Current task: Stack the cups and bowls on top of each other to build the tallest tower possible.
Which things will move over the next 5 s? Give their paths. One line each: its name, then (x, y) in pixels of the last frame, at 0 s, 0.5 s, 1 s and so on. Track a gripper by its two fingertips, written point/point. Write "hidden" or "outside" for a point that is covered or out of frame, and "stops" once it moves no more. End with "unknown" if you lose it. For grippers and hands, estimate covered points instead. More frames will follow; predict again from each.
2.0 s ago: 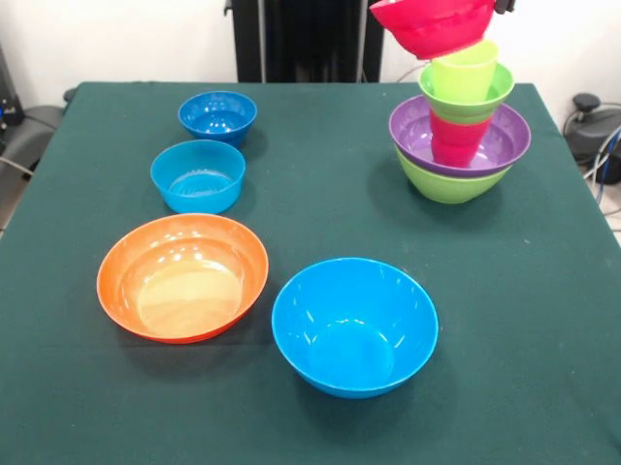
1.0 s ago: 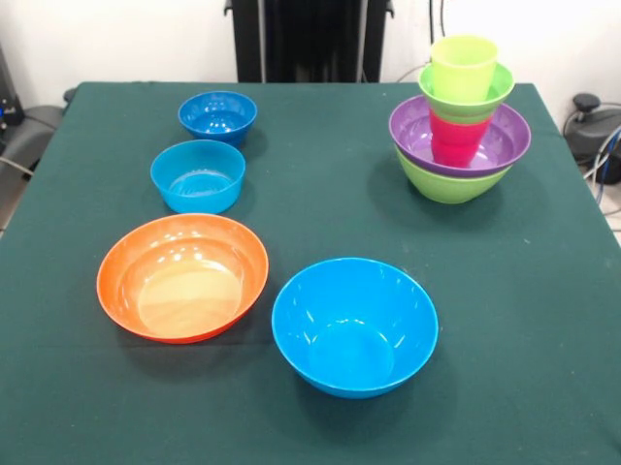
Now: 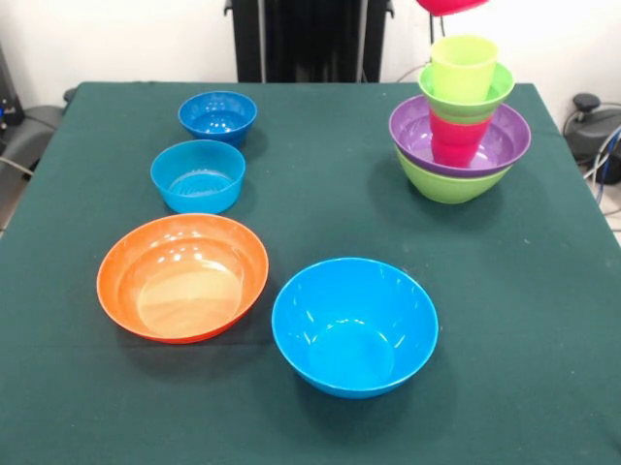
small pink bowl: (450, 0) (441, 0) (441, 0) (449, 2) (446, 4) (450, 9) (461, 10) (459, 10) (454, 8) (457, 8) (464, 10)
gripper: outside outside outside (499, 0)/(499, 0) (493, 6)/(493, 6) (492, 14)/(492, 14) (502, 15)/(502, 15) (501, 15)/(501, 15) (493, 14)/(493, 14) (498, 13)/(498, 13) (504, 16)/(504, 16)

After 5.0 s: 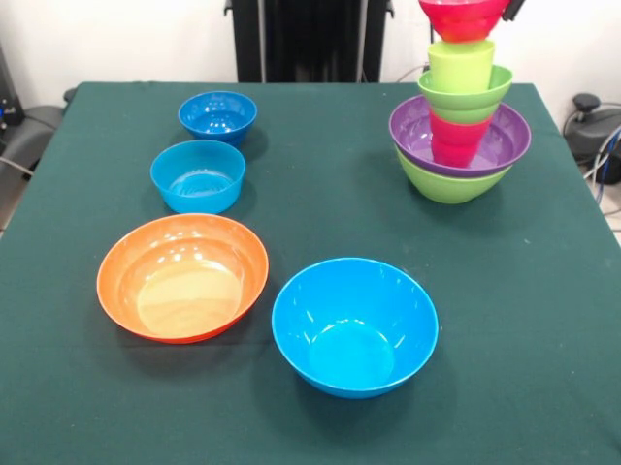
small pink bowl: (464, 10) (470, 12) (472, 14) (460, 15) (453, 15) (453, 15) (453, 15) (456, 18) (460, 20) (466, 23) (474, 28)
gripper: (504, 16)/(504, 16) (513, 17)/(513, 17) (515, 19)/(515, 19) (496, 28)/(496, 28) (492, 28)/(492, 28) (492, 28)/(492, 28) (492, 28)/(492, 28) (495, 31)/(495, 31) (501, 33)/(501, 33) (507, 33)/(507, 33) (515, 35)/(515, 35)

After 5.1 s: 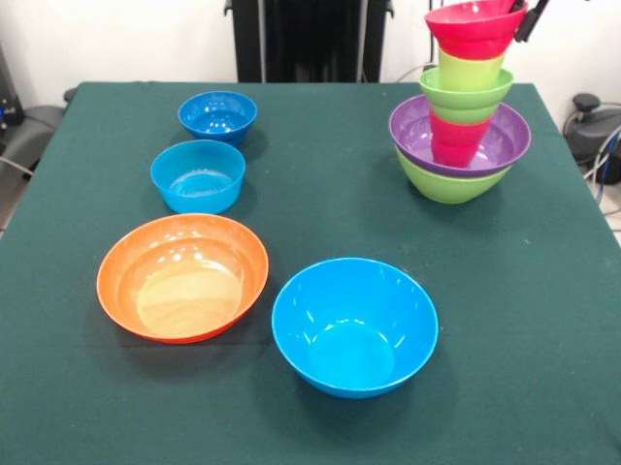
small pink bowl: (475, 29) (474, 36) (464, 37) (463, 37) (462, 37) (462, 37) (460, 28) (460, 28) (458, 28) (426, 32) (335, 51)
lime green cup: (470, 74) (470, 82) (462, 82) (461, 82) (460, 82) (460, 82) (460, 74) (460, 74) (459, 74) (439, 74) (374, 79)
small green bowl: (466, 94) (470, 99) (464, 99) (463, 98) (462, 98) (462, 98) (460, 92) (460, 92) (460, 92) (449, 89) (404, 89)
pink cup: (458, 135) (460, 139) (456, 139) (455, 138) (454, 138) (454, 138) (454, 135) (454, 135) (454, 135) (449, 132) (433, 120)
gripper: (518, 37)/(518, 37) (516, 44)/(516, 44) (505, 45)/(505, 45) (504, 45)/(504, 45) (503, 45)/(503, 45) (509, 48)/(497, 42) (521, 54)/(486, 37) (521, 54)/(486, 37) (530, 43)/(494, 27) (547, 18)/(508, 2) outside

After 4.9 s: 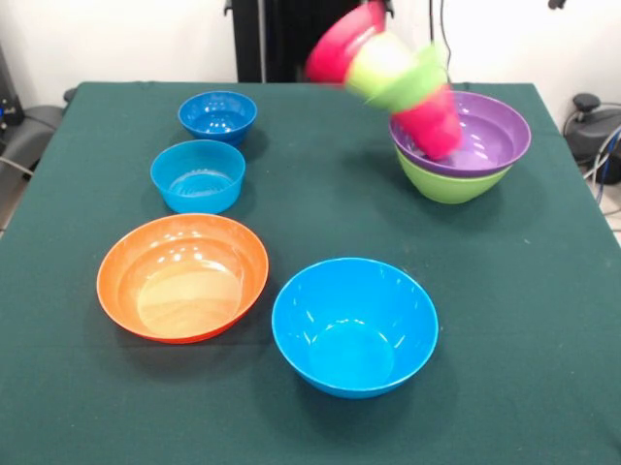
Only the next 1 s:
small pink bowl: (345, 44) (291, 80) (264, 91)
lime green cup: (383, 70) (335, 114) (317, 131)
small green bowl: (409, 81) (380, 117) (370, 133)
pink cup: (429, 120) (449, 122) (449, 130)
gripper: (555, 2)/outside outside outside

